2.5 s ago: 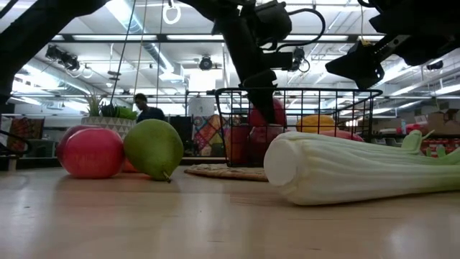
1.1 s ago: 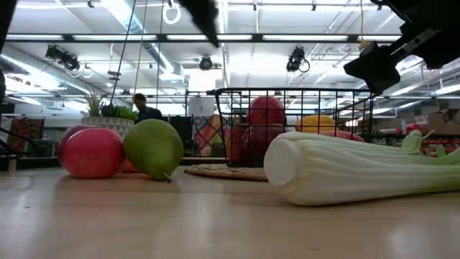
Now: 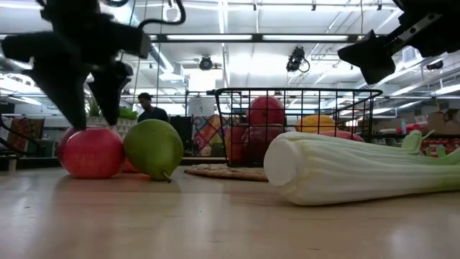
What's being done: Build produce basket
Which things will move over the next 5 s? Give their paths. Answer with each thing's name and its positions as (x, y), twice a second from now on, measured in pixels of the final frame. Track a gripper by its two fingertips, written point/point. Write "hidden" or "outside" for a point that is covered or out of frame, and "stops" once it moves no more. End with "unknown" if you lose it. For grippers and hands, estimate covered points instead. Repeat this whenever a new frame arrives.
bright red apple: (93, 153) (100, 153) (106, 136) (147, 56) (178, 0) hidden hidden hidden (203, 0) (209, 0) (216, 0)
green pear: (153, 149) (157, 149) (160, 149) (133, 149) (105, 148) (92, 147) (91, 147) stops
robot's left gripper: (114, 125)/(85, 131) (113, 154)/(84, 163) (115, 147)/(93, 153) (161, 61)/(151, 47) outside outside outside outside (215, 4)/(193, 5) (196, 29)/outside (206, 11)/outside

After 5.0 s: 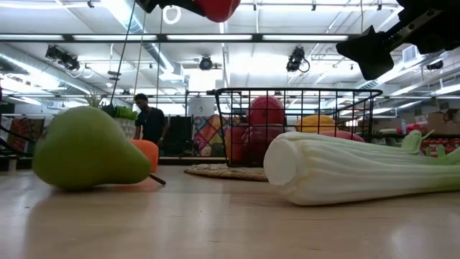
bright red apple: (216, 0) (221, 0) hidden (246, 29) (248, 82) (244, 103) (243, 131) (244, 145) stops
maroon round fruit: (264, 144) (264, 144) (264, 144) (264, 144) (264, 144) (264, 144) (275, 143) (282, 142) stops
yellow lemon: (316, 129) (316, 129) (316, 129) (316, 129) (317, 129) (320, 128) (323, 126) stops
robot's left gripper: (206, 11)/outside outside outside (248, 58)/(264, 27) (240, 90)/(250, 78) (238, 114)/(247, 108) (233, 111)/(242, 105) (217, 57)/(218, 47) (162, 93)/(156, 96) (146, 119)/(136, 127) (145, 138)/(138, 140)
robot's right gripper: outside/(335, 49) outside/(336, 49) outside/(336, 49) (386, 0)/(334, 50) (386, 4)/(335, 54) (389, 2)/(336, 53) (389, 2)/(336, 53) outside/(341, 50) outside/(349, 43) outside/(345, 40) outside/(345, 41)

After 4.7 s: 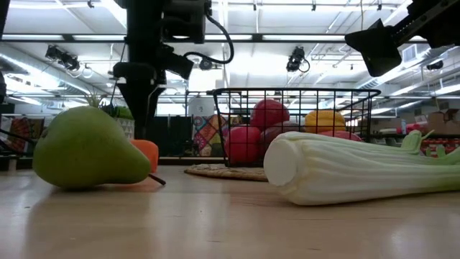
orange fruit: (141, 156) (143, 154) (144, 152) (162, 113) (204, 19) hidden (223, 0) (230, 0) hidden (257, 0) (267, 0)
robot's left gripper: (151, 123)/(144, 128) (144, 150)/(138, 155) (140, 158)/(137, 163) (154, 129)/(153, 128) (211, 36)/(206, 1) outside outside outside outside outside (267, 7)/outside

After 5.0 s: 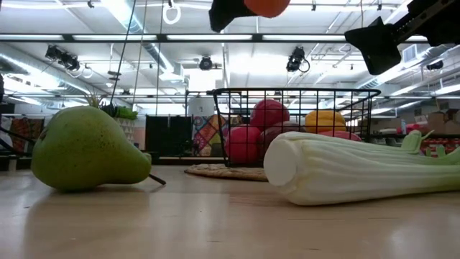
orange fruit: (267, 0) hidden (232, 0) (199, 26) (198, 11) (198, 7) (210, 1) (216, 0) (218, 0) (220, 0) (224, 1)
robot's left gripper: (267, 7)/outside outside (234, 17)/outside (200, 50)/(195, 3) (207, 33)/outside (206, 32)/outside (222, 21)/outside (229, 16)/outside (228, 17)/outside (230, 12)/outside (234, 16)/outside
robot's right gripper: outside/(344, 38) outside/(336, 31) outside/(323, 3) outside outside outside (209, 11)/outside (210, 15)/outside (210, 14)/outside (211, 11)/outside (212, 7)/outside

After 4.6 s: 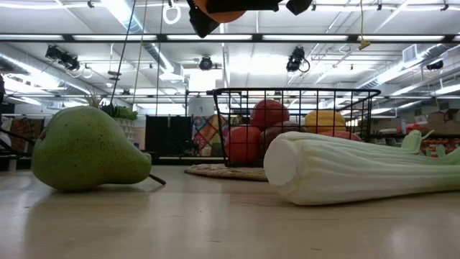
orange fruit: (221, 0) (225, 1) (225, 4) (227, 7) (248, 11) (268, 16) (261, 5) (278, 48) (293, 72) (294, 93) (287, 116)
robot's left gripper: (231, 12)/outside (234, 27)/outside (236, 27)/outside (237, 28)/outside (215, 7)/outside (203, 8)/outside (196, 3)/outside outside outside outside outside
robot's right gripper: (211, 11)/outside (213, 10)/outside (214, 15)/outside (217, 20)/(208, 3) (246, 41)/(234, 17) (275, 52)/(247, 20) (254, 34)/(233, 5) (279, 82)/(269, 67) (282, 78)/(294, 86) (289, 95)/(301, 100) (298, 101)/(310, 106)

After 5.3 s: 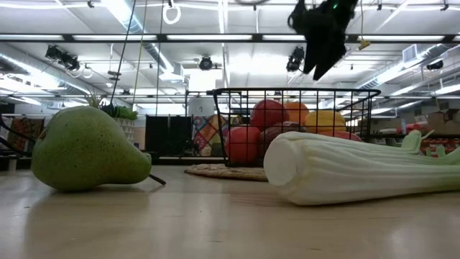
dark red apple: hidden hidden hidden hidden hidden hidden hidden (139, 148) (142, 139) (145, 129) (147, 121)
robot's left gripper: outside (125, 81)/(111, 76) (105, 98)/(103, 85) (82, 117)/(64, 111) (67, 148)/(43, 156) (109, 143)/(89, 153) (137, 141)/(117, 148) (155, 126)/(140, 128) (141, 150)/(136, 151) (142, 147)/(132, 147) (165, 103)/(152, 95)
robot's right gripper: (305, 73)/(314, 81) (300, 26)/(304, 46) (291, 18)/(297, 35) (292, 18)/(299, 32) (290, 14)/(297, 29) (287, 9)/(294, 24) (287, 8)/(293, 24) (287, 8)/(293, 24) (287, 6)/(292, 23) (287, 5)/(292, 23) (289, 8)/(293, 25)

